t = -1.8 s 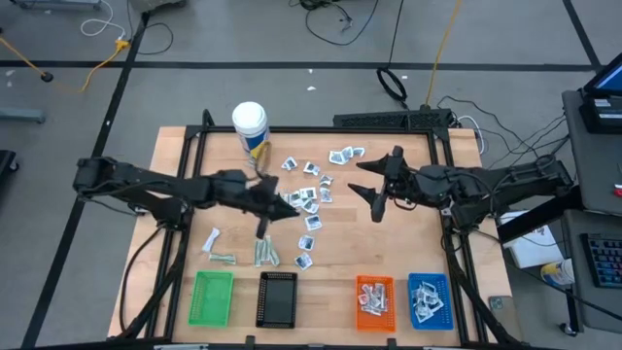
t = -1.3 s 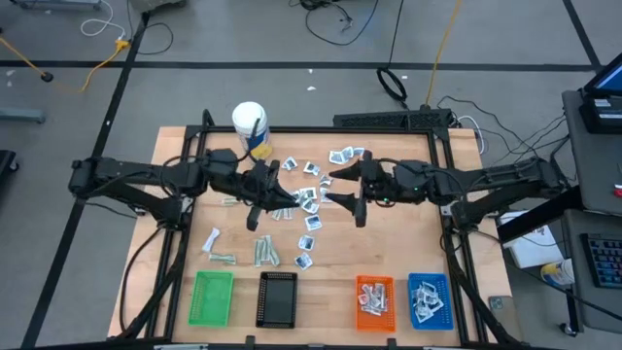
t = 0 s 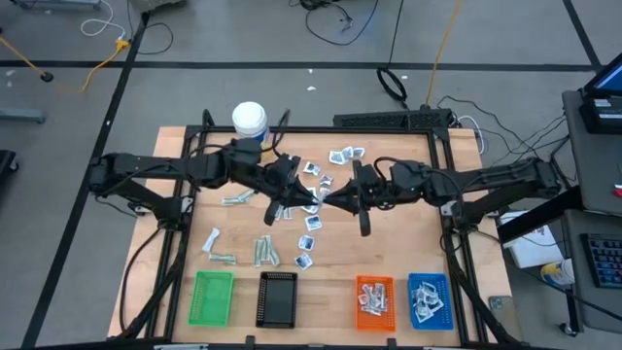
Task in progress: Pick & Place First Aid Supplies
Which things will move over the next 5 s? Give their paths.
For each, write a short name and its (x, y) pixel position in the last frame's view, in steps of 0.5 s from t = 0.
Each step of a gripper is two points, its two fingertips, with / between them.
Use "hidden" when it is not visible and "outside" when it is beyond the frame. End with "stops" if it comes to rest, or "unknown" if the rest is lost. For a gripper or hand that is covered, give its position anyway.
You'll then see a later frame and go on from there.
blue and white wipe packet: (321, 202) (340, 227) hidden hidden hidden hidden hidden (429, 289) stops
robot's left gripper: (319, 201)/(318, 202) (315, 199)/(313, 208) (314, 199)/(312, 209) (314, 199)/(313, 208) (313, 202)/(312, 211) (313, 202)/(311, 211) (313, 202)/(311, 211) (313, 197)/(313, 206) (298, 200)/(302, 213) (308, 213)/(314, 223) (307, 218)/(314, 224)
robot's right gripper: (323, 199)/(323, 199) (356, 231)/(356, 231) (417, 235)/(417, 235) (435, 263)/(435, 263) (437, 288)/(437, 288) (431, 299)/(435, 297) (404, 268)/(416, 258) (353, 206)/(360, 191) (356, 189)/(362, 173) (369, 175)/(374, 158) (369, 175)/(375, 156)

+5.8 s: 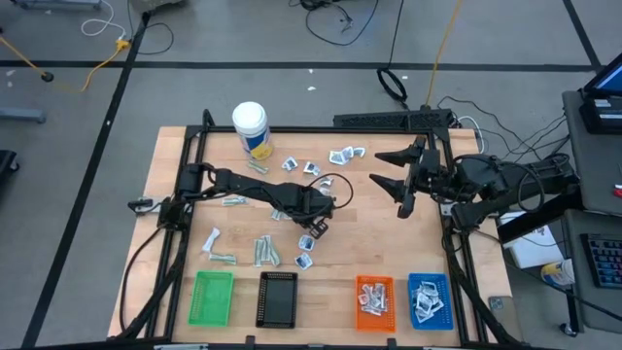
blue and white wipe packet: hidden hidden hidden (297, 172) (320, 181) (322, 180) hidden hidden hidden hidden hidden
robot's left gripper: (301, 223)/(302, 224) (290, 215)/(290, 215) (275, 186)/(275, 186) (291, 172)/(291, 172) (319, 177)/(319, 177) (322, 182)/(322, 182) (315, 182)/(316, 188) (305, 185)/(309, 198) stops
robot's right gripper: (370, 172)/(375, 154) (370, 171)/(375, 153) (358, 165)/(366, 151) (330, 171)/(338, 158) (322, 174)/(330, 161) (320, 176)/(324, 170) (324, 185)/(324, 185) (364, 222)/(364, 222) (407, 234)/(407, 234) (427, 274)/(427, 274) (428, 293)/(429, 293)

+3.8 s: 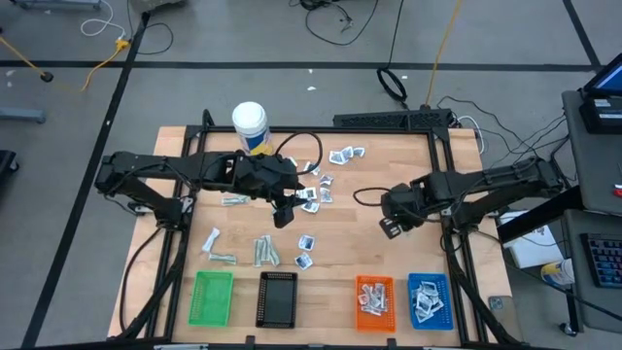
robot's left gripper: (306, 187)/(309, 200) (306, 188)/(309, 201) (306, 188)/(309, 201) (306, 190)/(309, 202) (301, 200)/(302, 213) (298, 210)/(298, 223) (302, 229)/(301, 241) (303, 235)/(303, 247) (304, 239)/(304, 246) (304, 239)/(304, 240) (310, 211)/(310, 211)
robot's right gripper: (402, 225)/(402, 225) (420, 261)/(420, 261) (429, 286)/(429, 286) (426, 300)/(435, 296) (393, 263)/(403, 253) (356, 215)/(362, 198) (367, 190)/(373, 171) (369, 189)/(375, 169) (369, 188)/(375, 168) (370, 181)/(377, 161) (363, 166)/(371, 149)

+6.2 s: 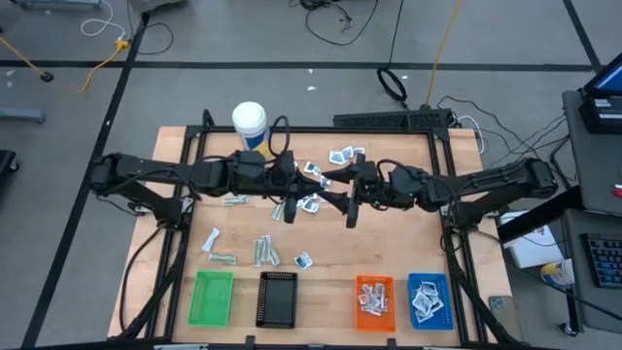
blue and white wipe packet: (325, 187) (325, 186) hidden hidden hidden hidden hidden (425, 299) stops
robot's left gripper: (325, 186)/(325, 186) (325, 187)/(325, 187) (316, 195)/(317, 203) (313, 203)/(313, 214) (312, 205)/(312, 216) (312, 205)/(311, 215) (312, 205)/(311, 215) (311, 207)/(311, 217) (311, 208)/(311, 218) (302, 210)/(304, 222) (295, 219)/(301, 229)
robot's right gripper: (317, 189)/(321, 173) (319, 182)/(320, 180) (337, 196)/(337, 196) (407, 226)/(407, 226) (420, 249)/(420, 249) (429, 277)/(429, 277) (425, 299)/(426, 299) (418, 294)/(430, 287) (372, 221)/(378, 210) (355, 188)/(359, 173) (356, 171)/(360, 155)

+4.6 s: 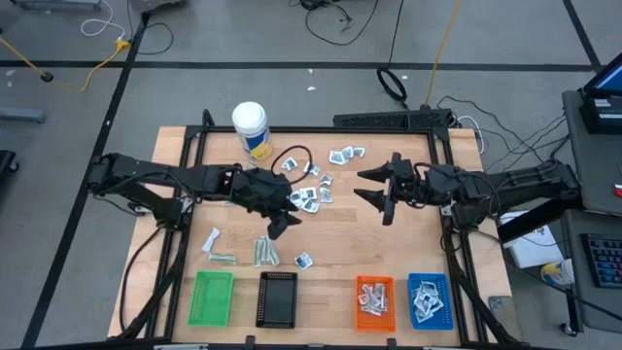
blue and white wipe packet: (303, 262) (303, 262) (303, 262) hidden hidden hidden hidden hidden hidden (318, 149) (326, 150)
robot's left gripper: (299, 210)/(302, 222) (294, 223)/(301, 233) (300, 236)/(309, 245) (301, 250)/(311, 259) (298, 254)/(308, 262) (300, 253)/(300, 254) (301, 223)/(301, 223) (295, 187)/(295, 187) (309, 167)/(309, 167) (320, 146)/(320, 146) (326, 145)/(326, 145)
robot's right gripper: (354, 188)/(358, 173) (358, 167)/(362, 151) (360, 160)/(364, 144) (367, 157)/(371, 141) (369, 156)/(373, 140) (369, 155)/(373, 140) (369, 155)/(373, 139) (364, 157)/(369, 141) (339, 160)/(344, 147) (328, 162)/(333, 146) (327, 162)/(332, 149)

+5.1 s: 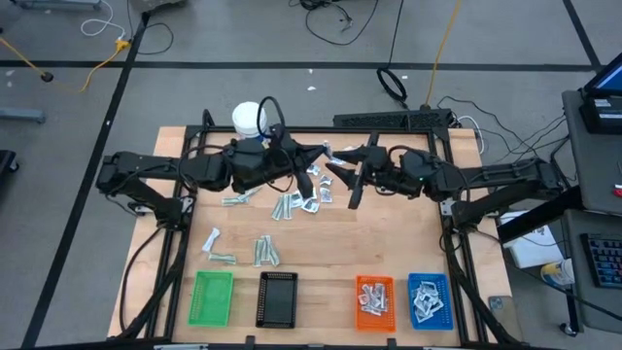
blue and white wipe packet: (328, 150) (327, 152) (326, 153) (326, 157) (351, 180) (372, 198) hidden hidden hidden (426, 296) (426, 295)
robot's left gripper: (326, 146)/(326, 146) (326, 149)/(326, 149) (326, 150)/(326, 150) (326, 155)/(326, 155) (315, 150)/(318, 155) (311, 147)/(316, 156) (313, 152)/(318, 161) (314, 154)/(318, 163) stops
robot's right gripper: (326, 161)/(330, 152) (323, 160)/(323, 160) (322, 163)/(324, 157) (323, 161)/(323, 160) (336, 167)/(336, 167) (386, 208)/(386, 208) (427, 228)/(427, 228) (437, 269)/(437, 269) (441, 299)/(441, 299) (437, 306)/(438, 305) (435, 306)/(447, 298)

